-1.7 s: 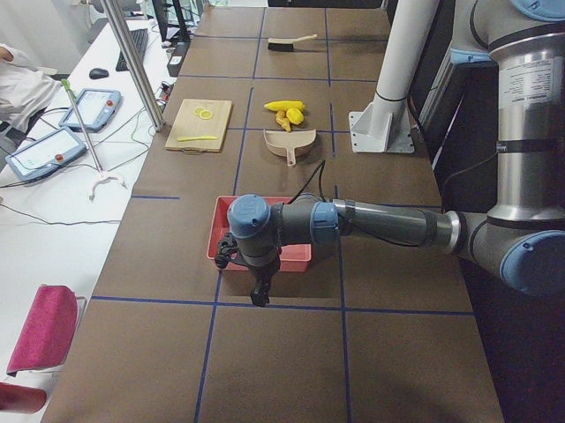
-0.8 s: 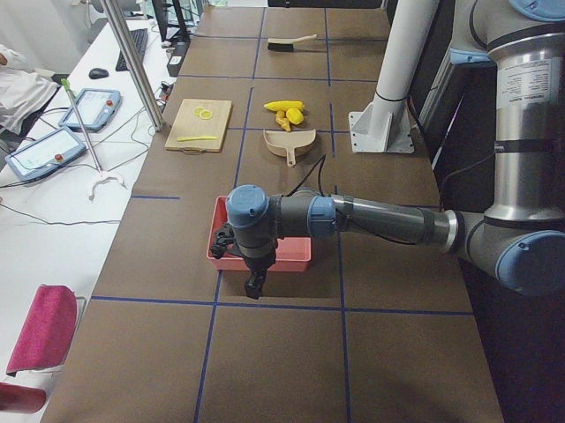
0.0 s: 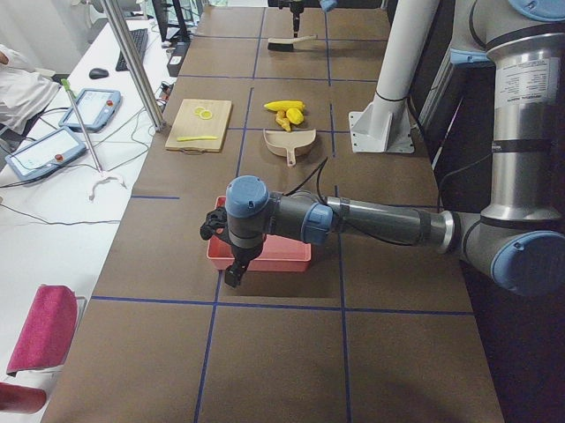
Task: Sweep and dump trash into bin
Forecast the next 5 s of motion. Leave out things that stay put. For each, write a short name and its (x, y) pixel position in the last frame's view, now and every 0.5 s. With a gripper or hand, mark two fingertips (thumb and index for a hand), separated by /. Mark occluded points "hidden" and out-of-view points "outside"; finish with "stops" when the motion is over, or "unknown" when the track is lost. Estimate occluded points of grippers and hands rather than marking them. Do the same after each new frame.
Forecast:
hand brush with black bristles: (286, 43) (286, 43) (286, 43) (286, 43) (281, 44) (275, 45) stops
robot's left gripper: (238, 283)/(255, 256) (238, 282)/(255, 256) (238, 282)/(256, 255) (238, 282)/(255, 255) (234, 278)/(253, 253) (225, 248)/(249, 231) (224, 182)/(250, 174) (258, 144)/(281, 141) (275, 143)/(297, 141) (283, 149)/(304, 148) (285, 159)/(306, 157)
robot's right gripper: (295, 41)/(295, 34) (302, 45)/(301, 38) (303, 49)/(303, 43) (303, 49)/(303, 46) (300, 48)/(300, 46) (291, 50)/(291, 48) stops

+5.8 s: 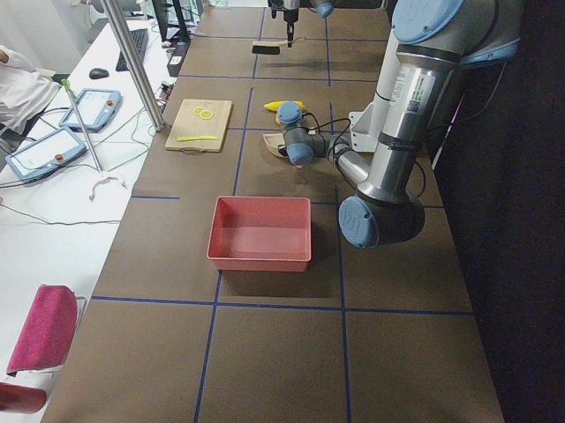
hand brush with black bristles: (271, 47) (271, 47) (271, 47) (271, 47) (272, 48) (273, 48) (278, 59) (284, 73) (294, 91) (294, 99) (293, 107)
yellow toy corn cob: (285, 106) (285, 106) (285, 106) (285, 106) (285, 106) (285, 106) (285, 106) (285, 106) (285, 106) (282, 112) (279, 119)
robot's left gripper: (292, 157)/(304, 156) (287, 151)/(294, 150) stops
robot's right gripper: (290, 50)/(290, 48) (290, 50)/(290, 48) (290, 50)/(290, 48) (290, 50)/(290, 48) (290, 50)/(290, 48) (291, 51)/(291, 49) (295, 60)/(296, 58) (302, 77)/(303, 75) (312, 94)/(312, 92) (313, 104)/(313, 103) (310, 113)/(310, 111)

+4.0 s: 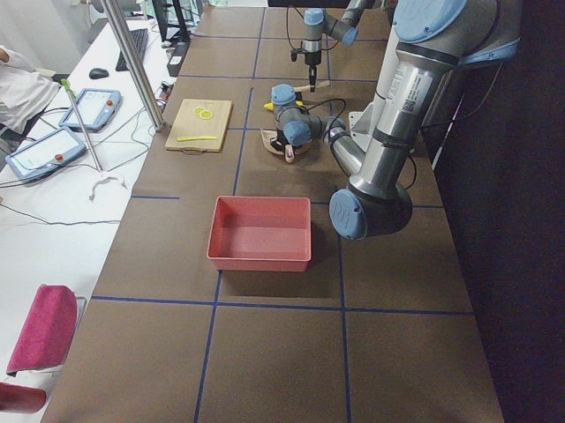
hand brush with black bristles: (295, 92) (294, 100) (293, 108) (293, 113) (295, 116) (297, 117) (299, 118) (300, 118) (301, 117) (299, 113) (296, 108)
beige dustpan: (287, 142) (287, 142) (286, 141) (286, 141) (286, 141) (286, 141) (286, 141) (286, 140) (285, 140) (282, 136) (279, 131)
yellow toy corn cob: (285, 106) (282, 113) (279, 120) (277, 125) (277, 128) (277, 129) (277, 129) (277, 129) (276, 129) (273, 124) (269, 119)
hand on the left: outside outside outside outside outside outside (92, 60)/(92, 65) (97, 63)/(97, 68) (102, 66)/(103, 71) stops
robot's right gripper: (312, 95)/(312, 93) (313, 105)/(313, 103) (310, 113)/(310, 111) (311, 120)/(311, 118) (313, 123)/(313, 121) (315, 130)/(315, 128) (318, 131)/(317, 129) (320, 127)/(320, 124) (321, 125)/(320, 122) (321, 122)/(321, 119) (319, 113)/(318, 109)

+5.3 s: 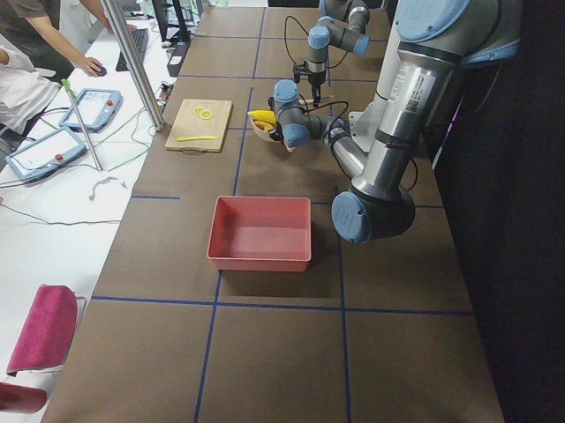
beige dustpan: (277, 129) (261, 138) (245, 147) (229, 156) (213, 186) (215, 208) (222, 227) (228, 233) (234, 239) (235, 231) (235, 222)
yellow toy corn cob: (267, 116) (250, 124) (232, 131) (215, 138) (197, 168) (201, 189) (211, 205) (230, 212) (250, 219) stops
toy ginger root: (266, 126) (249, 135) (232, 144) (215, 153) (196, 183) (197, 204) (204, 220) (221, 226) (237, 232) stops
hand on the left: (102, 66)/(102, 71) (102, 66)/(102, 71) (102, 66)/(102, 71) (102, 66)/(102, 71) (103, 64)/(105, 68) (113, 63)/(113, 69) (121, 60)/(120, 68) (119, 51)/(120, 57) (116, 42)/(119, 46) stops
robot's left gripper: (282, 142)/(290, 140) (273, 141)/(281, 138) (262, 153)/(270, 150) (237, 174)/(246, 172) (218, 209)/(228, 207) (218, 236)/(229, 235) (221, 251)/(232, 250) (224, 255)/(235, 255) (224, 254)/(236, 255) (217, 251)/(230, 252) (224, 242)/(236, 242)

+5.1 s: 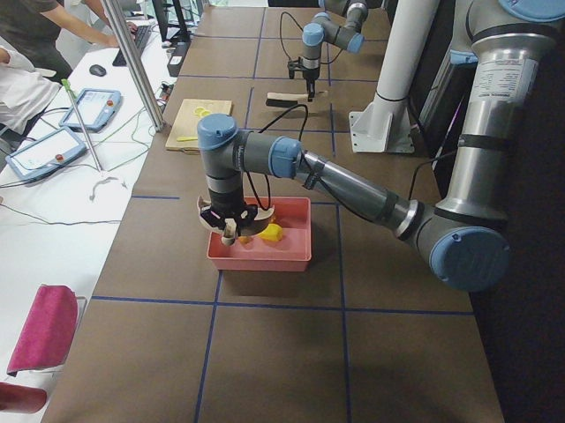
beige dustpan: (235, 219) (247, 193) (260, 167) (271, 147) (279, 144) (286, 142) stops
robot's left gripper: (227, 235)/(238, 234) (228, 196)/(239, 194) (247, 170)/(256, 169) (270, 161)/(278, 160) (283, 158)/(291, 157) (285, 155)/(292, 154) (284, 154)/(292, 154) (280, 154)/(295, 153) (276, 150)/(297, 148) (269, 147)/(290, 141) (244, 172)/(263, 161)

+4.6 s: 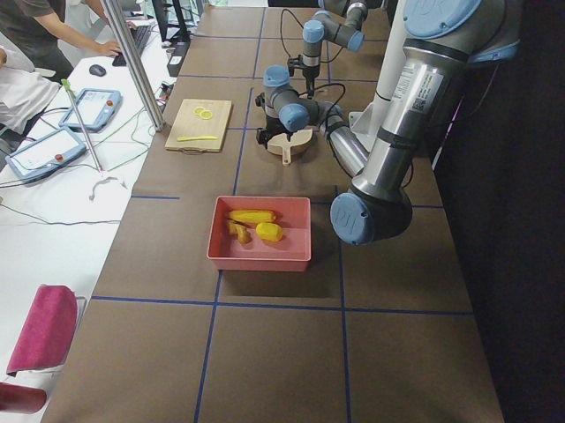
hand brush with black bristles: (288, 97) (287, 97) (286, 96) (285, 96) (281, 87) (276, 78) (271, 68) (275, 60) (280, 52) (285, 44) (286, 44)
robot's left gripper: (266, 148)/(287, 141) (239, 180)/(257, 167) (226, 241)/(239, 219) (230, 290)/(241, 261) (262, 314)/(267, 282) (265, 316)/(270, 284) (265, 315)/(270, 283) (265, 309)/(270, 277) (265, 306)/(270, 274) stops
robot's right gripper: (309, 103)/(309, 99) (308, 102)/(308, 99) (308, 102)/(308, 99) (308, 102)/(307, 98) (307, 101)/(306, 98) (301, 95)/(301, 91) (293, 76)/(293, 73) (293, 55)/(293, 52) (301, 45)/(301, 42) (304, 48)/(304, 45) (304, 49)/(304, 47)

